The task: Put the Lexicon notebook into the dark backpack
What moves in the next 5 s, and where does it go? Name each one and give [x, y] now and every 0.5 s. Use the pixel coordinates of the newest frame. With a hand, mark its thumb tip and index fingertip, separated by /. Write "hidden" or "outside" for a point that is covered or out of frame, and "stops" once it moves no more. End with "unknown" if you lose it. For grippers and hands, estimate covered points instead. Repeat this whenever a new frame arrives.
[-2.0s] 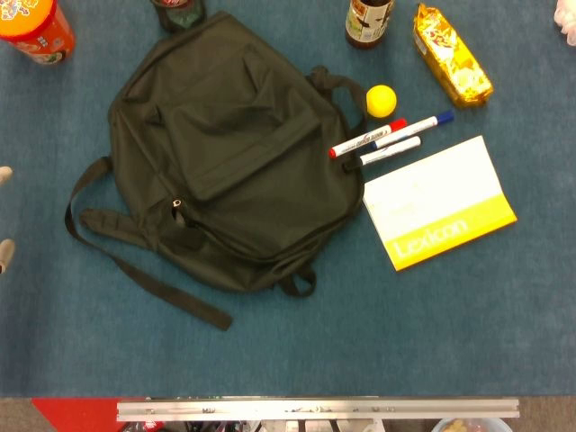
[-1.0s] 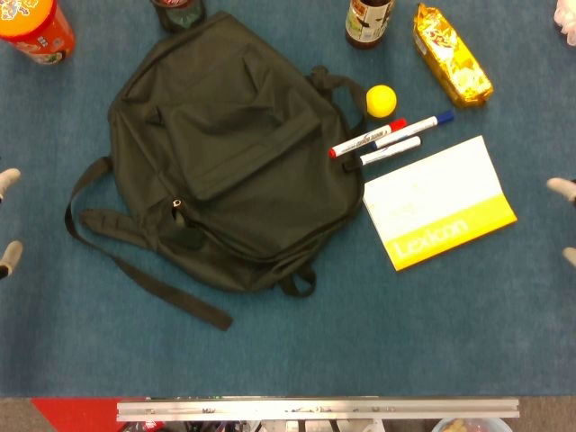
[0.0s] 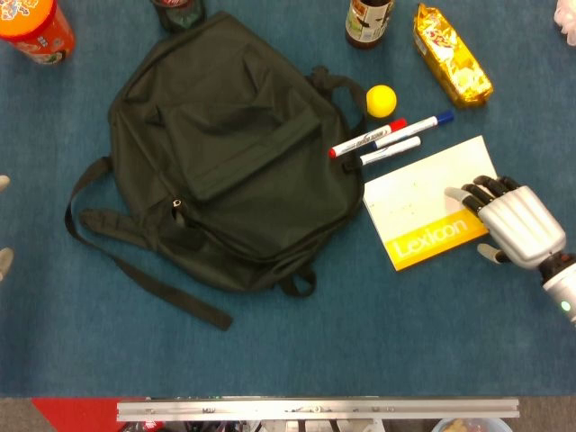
white and yellow Lexicon notebook: [439, 203] [436, 201] [419, 191] [402, 180] [394, 170] [395, 165] [427, 161] [471, 152] [505, 135] [510, 137] [513, 139]
blue-capped marker: [411, 131] [411, 130] [411, 130] [402, 113] [394, 105] [395, 105] [398, 106] [404, 112] [414, 121] stops
black-capped marker: [382, 154] [381, 153] [380, 151] [375, 141] [373, 139] [375, 140] [380, 143] [389, 152] [405, 166] stops
yellow ball: [381, 101] [381, 101] [381, 101] [377, 95] [367, 87] [366, 88] [367, 89] [367, 90] [369, 92] [371, 96] [372, 96]
left robot hand: [8, 252]/[6, 180] [5, 252]/[3, 180] [5, 249]/[3, 178] [4, 248]/[1, 177] [4, 245]/[2, 174] [7, 242]/[5, 171] [36, 236]/[47, 166] [110, 239]/[145, 177] [181, 257]/[230, 208] [219, 263]/[269, 215] [235, 260]/[282, 209]
right robot hand: [480, 247]/[447, 192] [473, 237]/[442, 185] [460, 219]/[436, 180] [437, 204]/[418, 180] [430, 188]/[423, 176] [426, 178]/[420, 170] [456, 177]/[450, 164] [514, 166]/[509, 148] [557, 151]/[551, 135] [563, 153]/[557, 137] [569, 154]/[562, 139]

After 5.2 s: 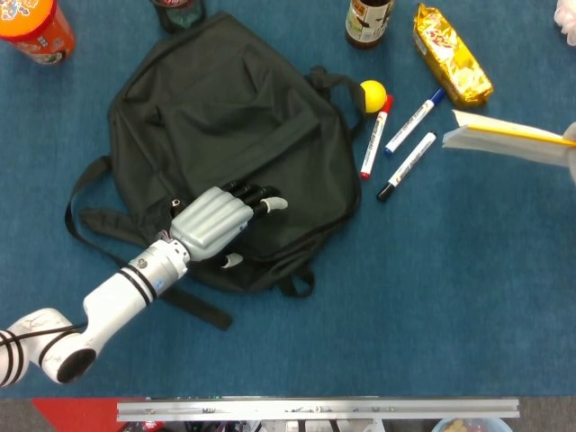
white and yellow Lexicon notebook: [514, 140] [514, 147] [500, 173] [459, 210] [404, 239] [376, 251] [348, 228] [338, 200] [300, 216] [282, 193] [275, 179]
left robot hand: [239, 258]/[284, 205] [264, 237]/[282, 204] [269, 189]/[263, 165] [260, 159]/[246, 133] [260, 156]/[242, 133] [263, 160]/[245, 137] [267, 173]/[250, 153] [272, 189]/[257, 171] [266, 192]/[261, 170] [275, 198]/[263, 179] [278, 198]/[265, 180]
right robot hand: [572, 155]/[564, 139] [572, 158]/[565, 142] [551, 172]/[543, 156] [500, 197]/[493, 178] [446, 215]/[440, 198] [417, 227]/[412, 211] [390, 208]/[390, 194] [378, 185]/[382, 175] [336, 200]/[340, 190] [320, 180]/[326, 171] [316, 171]/[323, 162]

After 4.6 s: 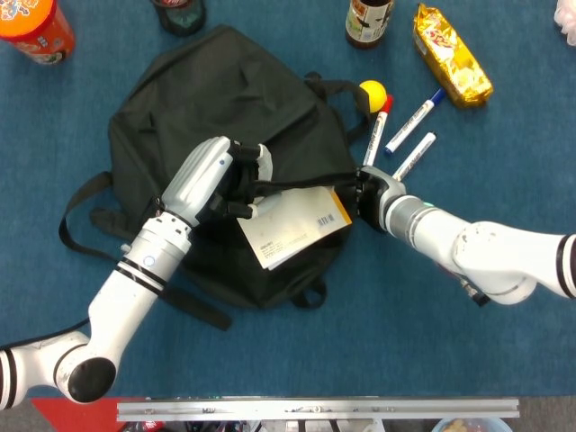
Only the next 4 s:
white and yellow Lexicon notebook: [278, 190] [275, 176] [264, 168] [254, 169] [261, 173] [265, 175] hidden hidden hidden
left robot hand: [276, 198]/[265, 180] [278, 198]/[265, 181] [275, 199]/[264, 181] [270, 201]/[262, 180] [272, 200]/[265, 180] [276, 215]/[283, 187] [265, 226]/[283, 161] [219, 205]/[234, 120] [178, 180]/[188, 94]
right robot hand: [317, 177]/[323, 168] [316, 169]/[323, 160] [310, 172]/[315, 158] [304, 188]/[307, 166] [322, 203]/[318, 175] [366, 222]/[353, 183] [434, 215]/[421, 163] [495, 194]/[483, 131] [527, 178]/[516, 111]

